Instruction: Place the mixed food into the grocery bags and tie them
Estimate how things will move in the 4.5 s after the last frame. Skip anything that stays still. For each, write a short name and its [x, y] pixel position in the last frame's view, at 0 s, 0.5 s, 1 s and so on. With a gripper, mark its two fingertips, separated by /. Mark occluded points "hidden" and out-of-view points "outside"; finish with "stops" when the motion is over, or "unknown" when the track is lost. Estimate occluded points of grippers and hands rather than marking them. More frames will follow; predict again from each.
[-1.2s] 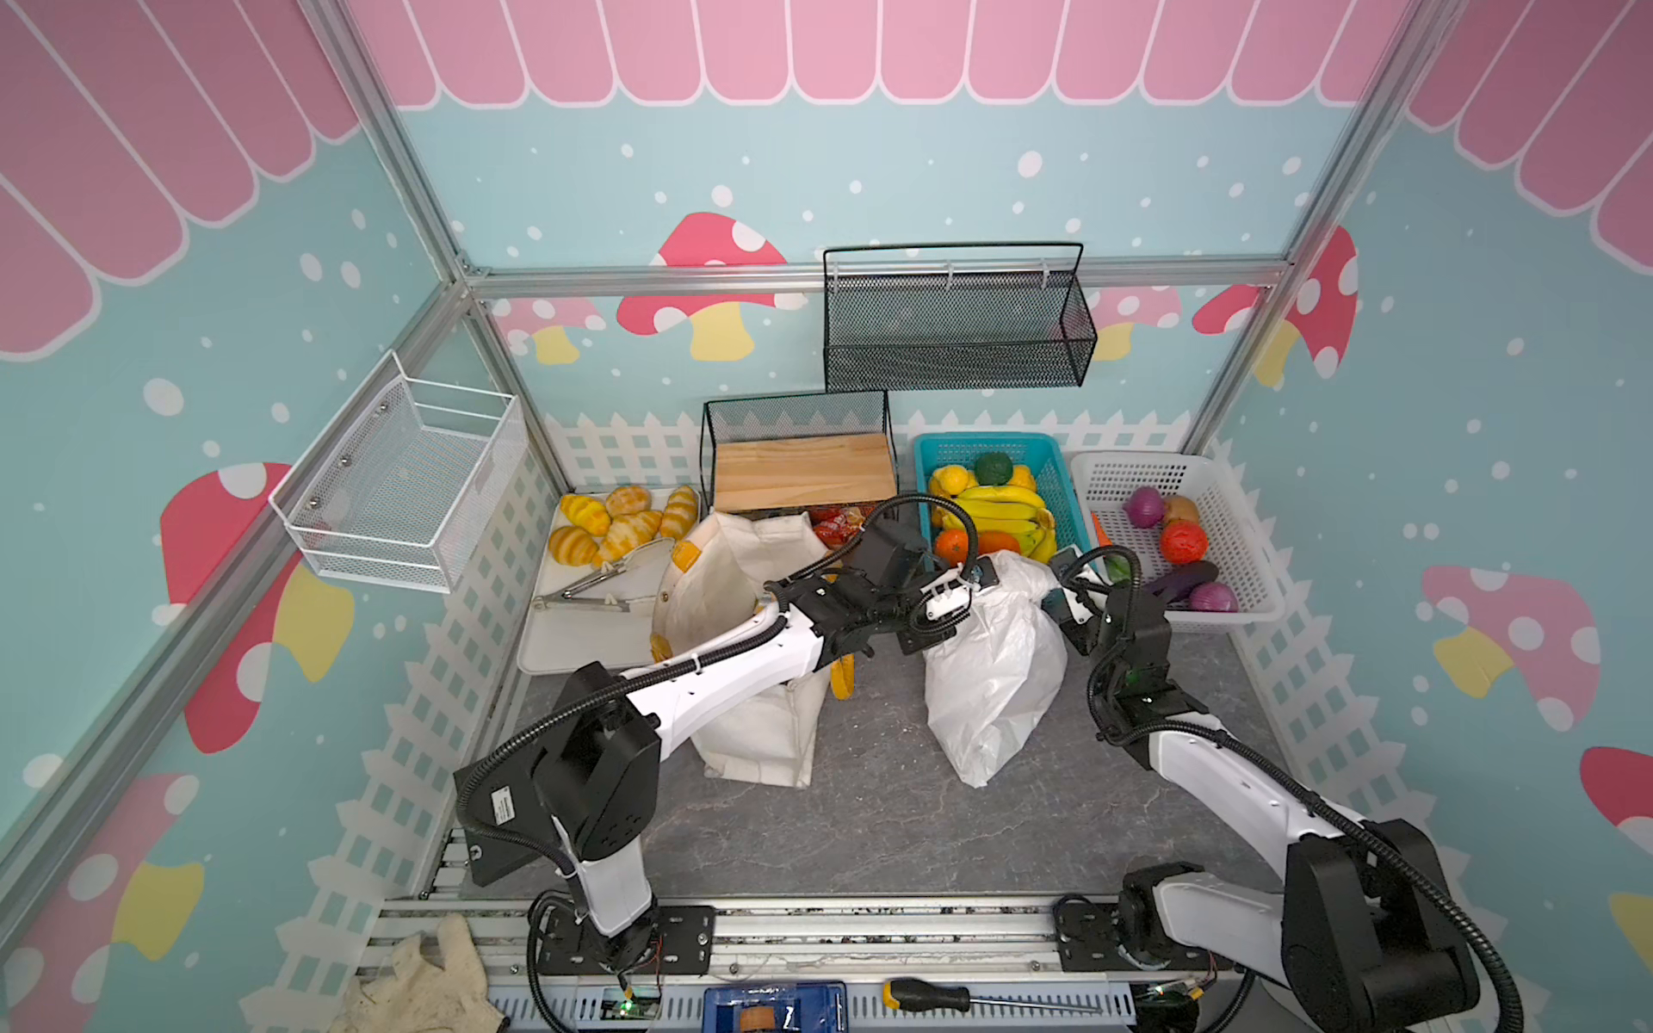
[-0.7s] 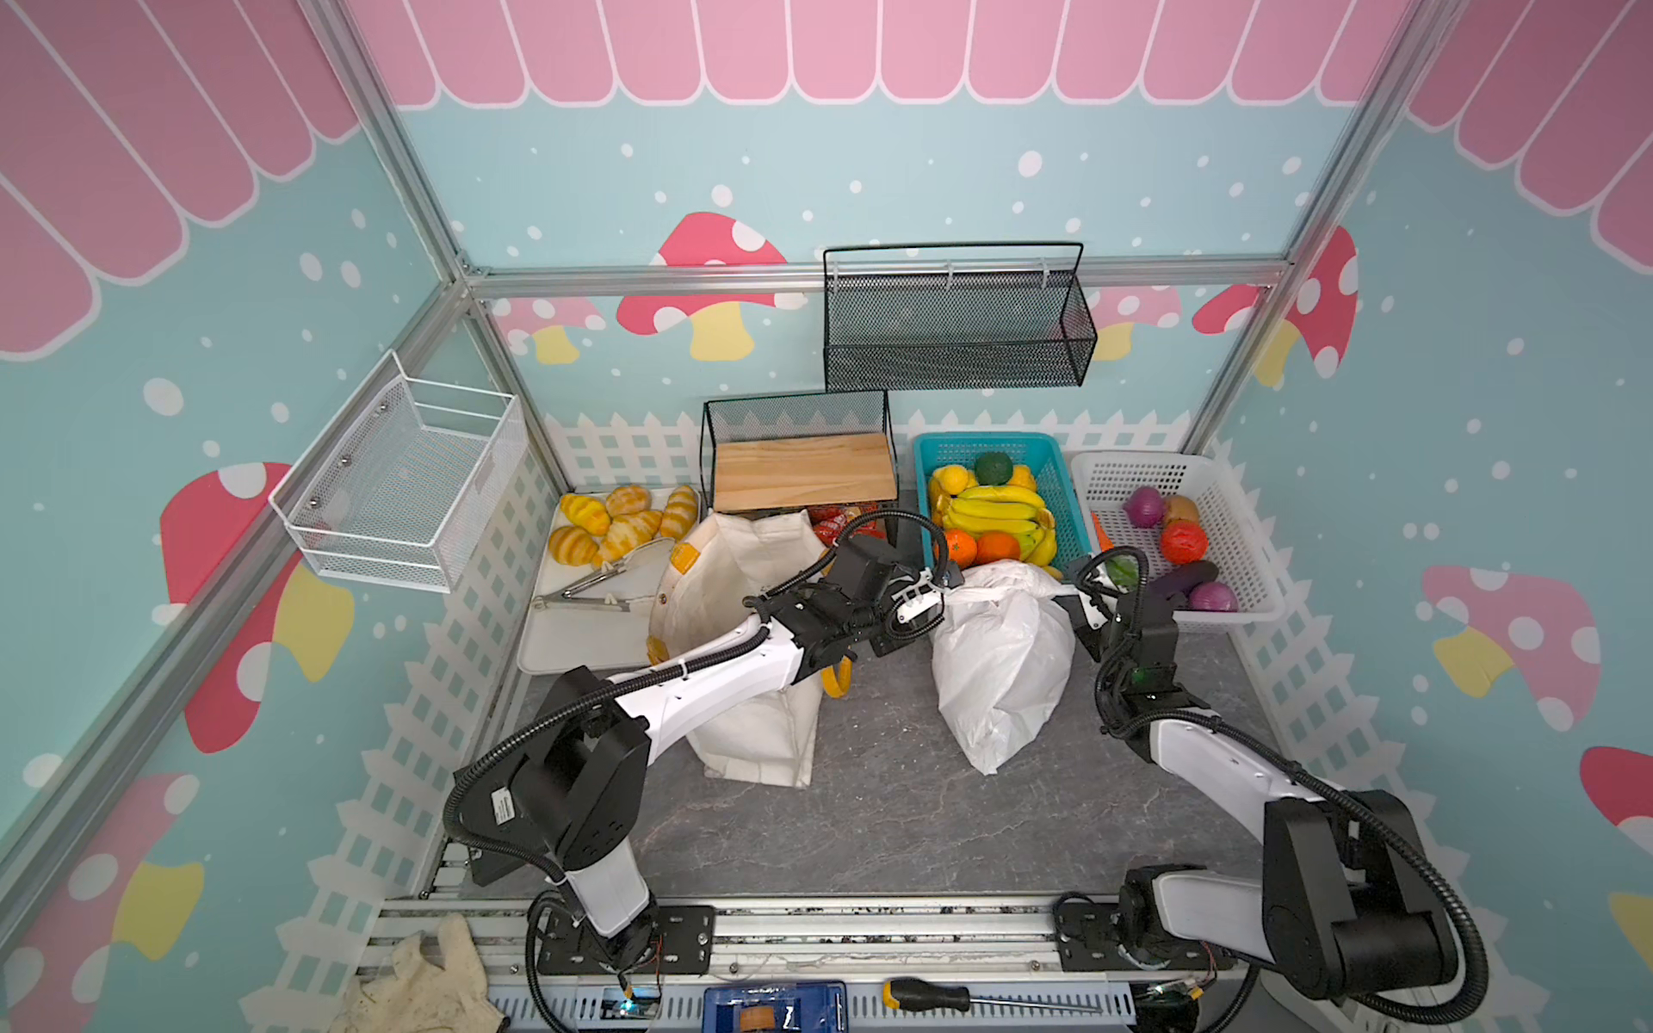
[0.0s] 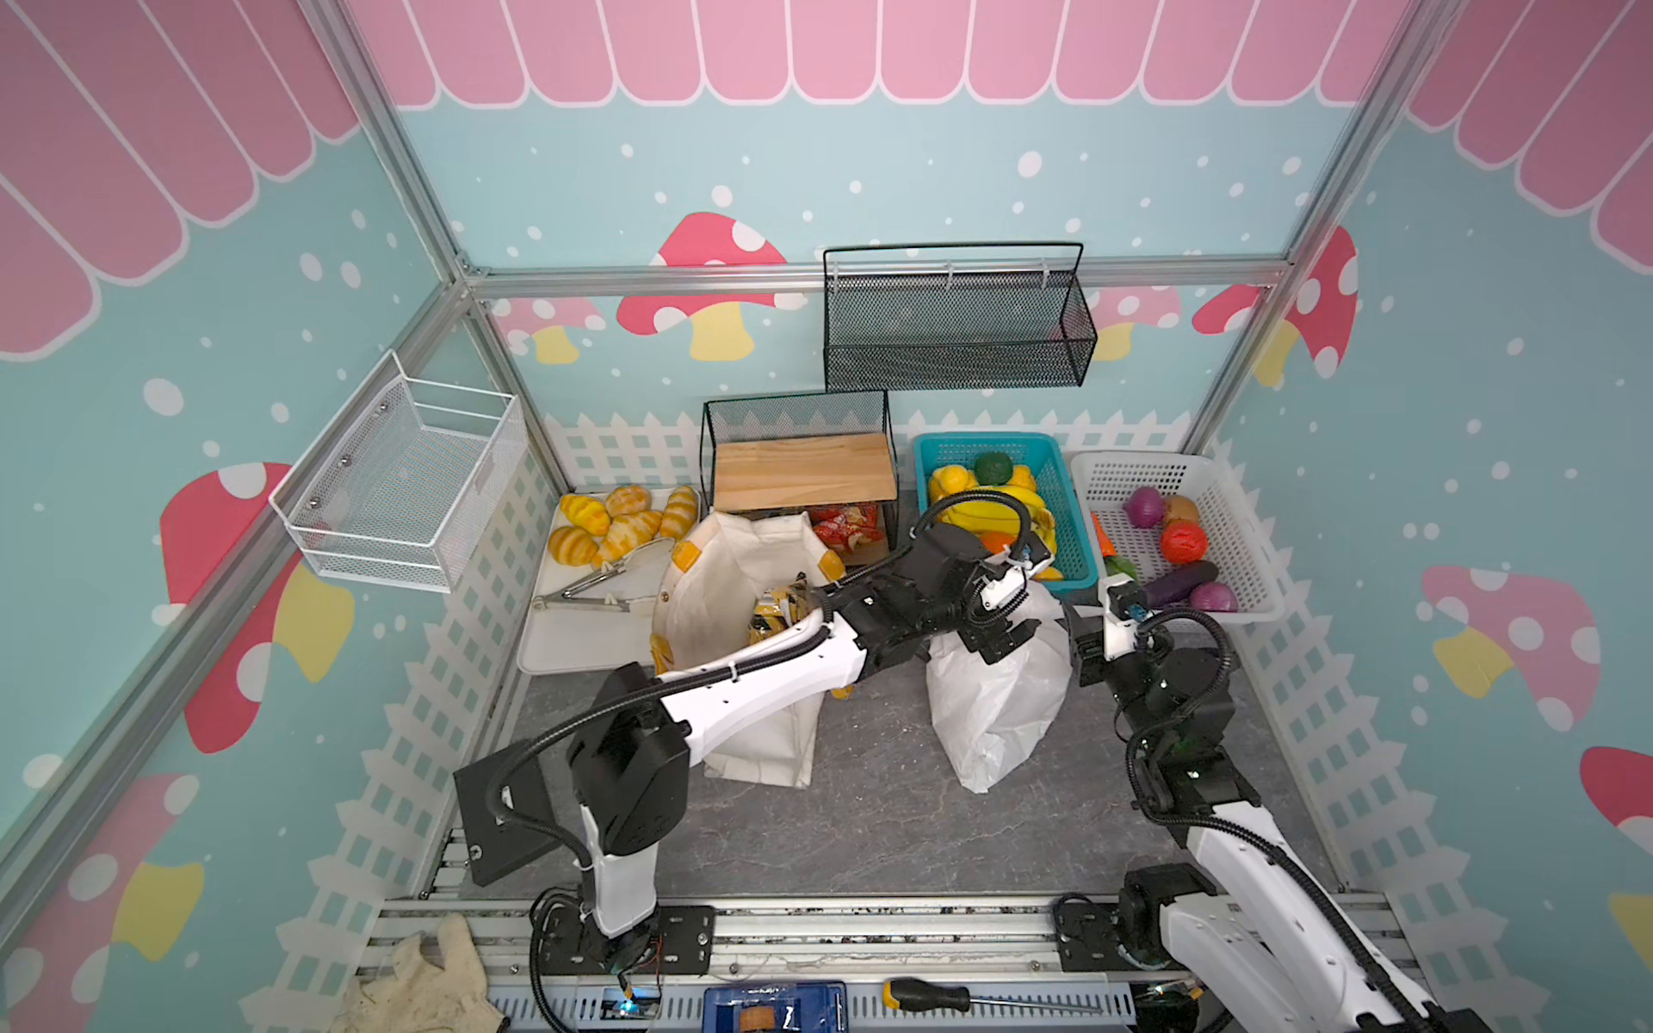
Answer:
white plastic bag: [997, 679] [997, 693] [941, 558] [762, 541] [781, 572] [817, 608] [853, 630] stops
canvas tote with yellow handles: [749, 646] [749, 646] [749, 646] [749, 646] [767, 655] [805, 667] [850, 671] [865, 671] stops
robot's left gripper: [995, 560]/[1035, 621] [1009, 642]/[1013, 649] [890, 476]/[891, 477] [712, 496]/[713, 497] [768, 573]/[769, 573] [834, 619]/[866, 637] [839, 584]/[871, 598] [836, 576]/[893, 610] [602, 637]/[671, 623] [633, 630]/[695, 623]
robot's right gripper: [1064, 602]/[1102, 591] [1087, 610]/[1126, 606] [1125, 568]/[1176, 566] [851, 598]/[886, 568] [843, 583]/[845, 582] [884, 597]/[885, 596] [934, 612]/[935, 612] [977, 598]/[1024, 578] [1071, 634]/[1139, 634] [1081, 640]/[1148, 642]

